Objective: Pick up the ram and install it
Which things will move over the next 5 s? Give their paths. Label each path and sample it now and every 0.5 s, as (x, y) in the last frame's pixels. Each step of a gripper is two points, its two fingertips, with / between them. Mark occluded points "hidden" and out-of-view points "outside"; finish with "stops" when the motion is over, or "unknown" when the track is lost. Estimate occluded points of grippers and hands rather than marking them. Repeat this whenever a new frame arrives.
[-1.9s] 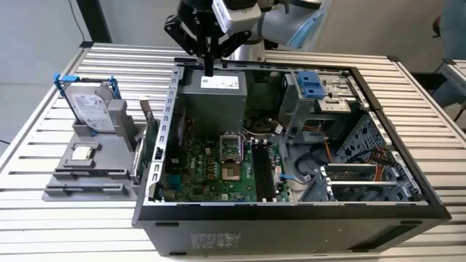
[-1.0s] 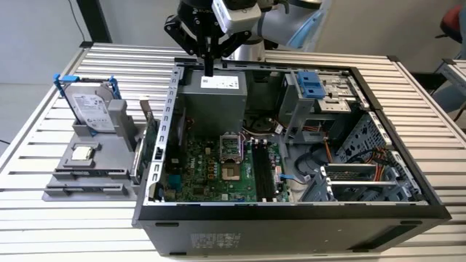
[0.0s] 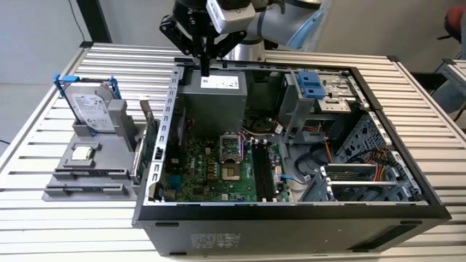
gripper: (205, 73)/(205, 73) (200, 73)/(200, 73) (196, 72)/(196, 72) (193, 72)/(193, 72) (190, 72)/(190, 72) (186, 72)/(186, 72) (181, 72)/(181, 72) (175, 72)/(175, 72) (170, 72)/(170, 72) (164, 71)/(164, 71) (157, 71)/(157, 71)

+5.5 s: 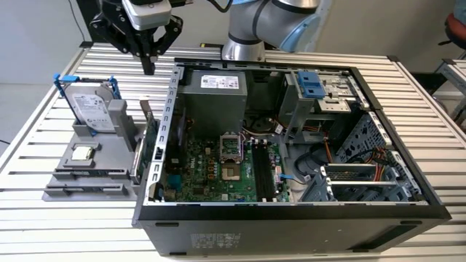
gripper: (151, 71)/(151, 71) (144, 71)/(144, 71) (138, 71)/(138, 71) (132, 70)/(132, 70) (126, 70)/(126, 70) (119, 70)/(119, 70) (112, 70)/(112, 70) (105, 70)/(105, 70) (98, 69)/(98, 69) (91, 69)/(91, 69) (85, 69)/(85, 69)

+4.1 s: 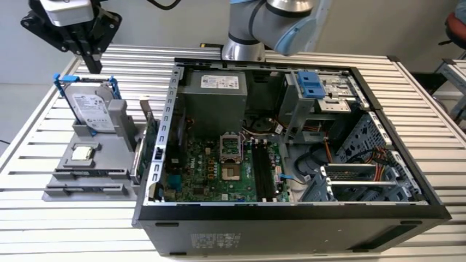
gripper: (97, 69)/(97, 69) (90, 69)/(90, 69) (84, 69)/(84, 69) (78, 69)/(78, 69) (74, 69)/(74, 69) (71, 69)/(71, 69) (70, 69)/(70, 69) (70, 70)/(70, 70) (67, 74)/(67, 74) (64, 80)/(64, 80) (61, 85)/(61, 85)

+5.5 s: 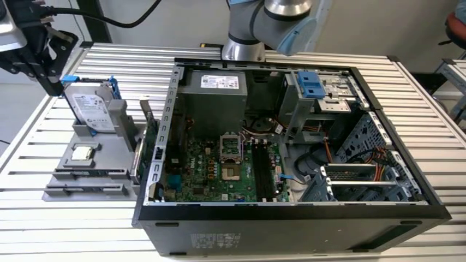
gripper: (57, 91)/(57, 91) (53, 97)/(53, 97) (48, 103)/(48, 103) (42, 108)/(42, 108) (38, 111)/(38, 111) (37, 112)/(37, 112) (35, 116)/(35, 116) stops

